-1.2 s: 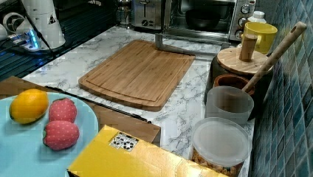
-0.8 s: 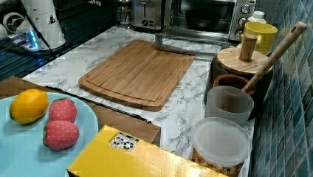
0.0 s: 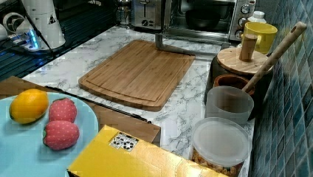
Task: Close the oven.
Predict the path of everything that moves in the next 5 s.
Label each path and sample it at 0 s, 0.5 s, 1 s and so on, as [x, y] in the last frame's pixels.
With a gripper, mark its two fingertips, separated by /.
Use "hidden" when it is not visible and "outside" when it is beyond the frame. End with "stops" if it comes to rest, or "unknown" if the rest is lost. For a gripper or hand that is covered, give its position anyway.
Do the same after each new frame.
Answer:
toaster oven glass door: [193, 45] [193, 45] [193, 45] [193, 45] [193, 45] [193, 45] [193, 45] [193, 45] [193, 43] [193, 36] [194, 26]
robot gripper: outside outside [177, 44]/[181, 45] [180, 47]/[184, 47] [184, 49]/[188, 50] [184, 53]/[189, 54] [186, 54]/[190, 55] [188, 54]/[192, 55] [188, 51]/[193, 52] outside outside

